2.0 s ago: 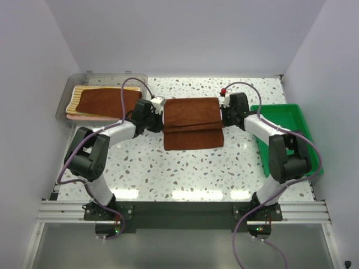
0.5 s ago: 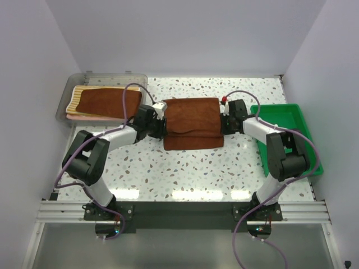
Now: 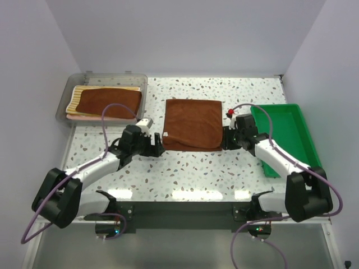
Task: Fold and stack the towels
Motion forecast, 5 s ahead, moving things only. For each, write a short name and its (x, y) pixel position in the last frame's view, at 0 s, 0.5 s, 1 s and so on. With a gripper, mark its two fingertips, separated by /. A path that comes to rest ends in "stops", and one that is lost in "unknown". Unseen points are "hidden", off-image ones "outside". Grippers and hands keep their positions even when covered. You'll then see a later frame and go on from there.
robot's left gripper: (151, 147)/(164, 150) (157, 140)/(168, 139) (161, 140)/(168, 139) (162, 141)/(168, 140) (161, 141)/(168, 140) (164, 141)/(169, 140) (166, 142)/(167, 141) (166, 142)/(166, 142) stops

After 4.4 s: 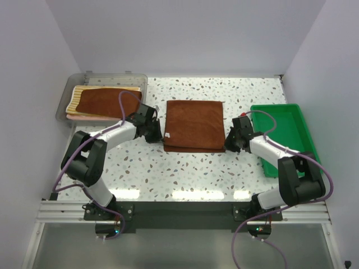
brown towel with white tag: (195, 127) (195, 128) (195, 130) (195, 131) (195, 133) (196, 135) (196, 137) (196, 138) (197, 138) (197, 140) (191, 150)
robot's left gripper: (164, 142)/(164, 142) (164, 139)/(164, 139) (167, 150)/(167, 150) (167, 142)/(167, 142) (167, 160)/(167, 160) (167, 154)/(167, 154) (166, 163)/(166, 163) (162, 162)/(168, 162) (166, 137)/(172, 137) (167, 141)/(170, 141) (156, 152)/(163, 152)
robot's right gripper: (223, 147)/(223, 147) (225, 141)/(225, 141) (224, 151)/(224, 151) (225, 140)/(225, 140) (228, 154)/(228, 154) (228, 147)/(228, 147) (231, 159)/(231, 159) (228, 156)/(233, 158) (223, 127)/(229, 128) (218, 141)/(221, 142) (222, 159)/(226, 160)

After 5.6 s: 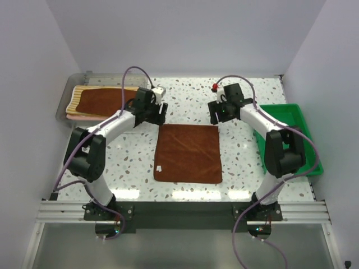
brown towel with white tag: (188, 154) (188, 154) (188, 154) (188, 154) (188, 154) (188, 154) (187, 152) (188, 110) (189, 110) (189, 126) (186, 126)
robot's left gripper: (153, 117)/(165, 121) (160, 111)/(167, 118) (161, 117)/(167, 125) (162, 118)/(167, 125) (162, 122)/(166, 128) (164, 125)/(165, 128) (165, 126)/(165, 126) (160, 92)/(160, 92) (154, 90)/(154, 91) (153, 103)/(153, 103) (156, 104)/(156, 104)
robot's right gripper: (211, 122)/(222, 119) (213, 120)/(218, 115) (213, 128)/(217, 123) (213, 128)/(214, 127) (213, 127)/(213, 127) (213, 127)/(213, 127) (214, 127)/(214, 127) (220, 92)/(220, 92) (228, 94)/(228, 94) (227, 106)/(227, 106) (215, 105)/(215, 105)

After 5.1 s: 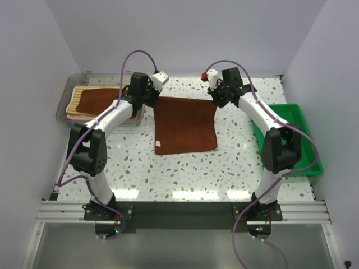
brown towel with white tag: (185, 126) (185, 130) (185, 135) (185, 136) (185, 136) (185, 136) (185, 136) (185, 137) (185, 139) stops
robot's left gripper: (157, 99)/(157, 99) (157, 111)/(157, 111) (156, 124)/(156, 124) (156, 127)/(156, 127) (156, 133)/(156, 133) (156, 139)/(158, 139) (144, 138)/(158, 140) (165, 133)/(169, 133) (161, 150)/(162, 150) (159, 128)/(166, 127) (160, 131)/(164, 131)
robot's right gripper: (215, 102)/(215, 102) (216, 113)/(216, 113) (215, 129)/(215, 129) (216, 130)/(216, 130) (215, 131)/(215, 131) (213, 137)/(214, 137) (210, 149)/(218, 145) (203, 138)/(210, 137) (213, 147)/(218, 147) (211, 124)/(215, 124) (210, 126)/(212, 127)

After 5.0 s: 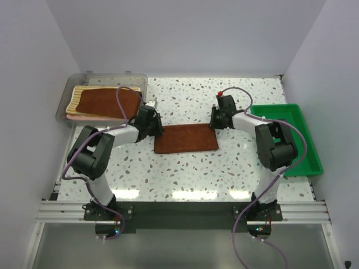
brown towel with white tag: (186, 138) (195, 141) (195, 141) (195, 141) (195, 141) (194, 140) (194, 138) (193, 139) (192, 139) (191, 139) (167, 115)
robot's left gripper: (160, 131)/(164, 130) (165, 139)/(174, 137) (134, 125)/(150, 118) (122, 139)/(140, 133) (119, 141)/(137, 135) (122, 143)/(139, 137) (144, 144)/(158, 136) (160, 150)/(173, 140) (165, 149)/(174, 140) (169, 143)/(169, 143) (162, 107)/(162, 107)
robot's right gripper: (210, 126)/(212, 127) (220, 122)/(224, 123) (182, 138)/(194, 131) (164, 163)/(171, 155) (167, 162)/(171, 157) (172, 157)/(172, 157) (172, 152)/(172, 152) (170, 150)/(170, 150) (169, 151)/(169, 151) (166, 152)/(171, 149) (170, 154)/(184, 143)

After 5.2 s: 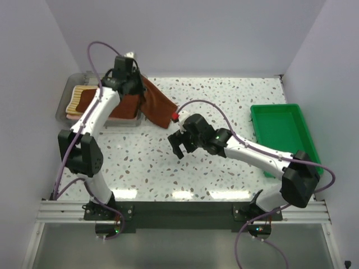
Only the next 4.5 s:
brown towel with white tag: (156, 104) (136, 98) (127, 96) (117, 99) (113, 99) (111, 100) stops
robot's left gripper: (145, 90)/(146, 90) (117, 92)/(117, 92) (101, 88)/(102, 88) (92, 87)/(92, 87) (89, 88)/(89, 88) (84, 90)/(88, 91) (64, 91)/(84, 92) (93, 109)/(114, 104) (71, 133)/(93, 123) (67, 134)/(91, 126)
robot's right gripper: (174, 152)/(188, 140) (182, 155)/(195, 141) (180, 154)/(194, 140) (180, 152)/(193, 139) (181, 152)/(194, 138) (181, 152)/(194, 139) (187, 146)/(203, 134) (229, 124)/(251, 125) (263, 124)/(287, 132) (268, 129)/(294, 135)

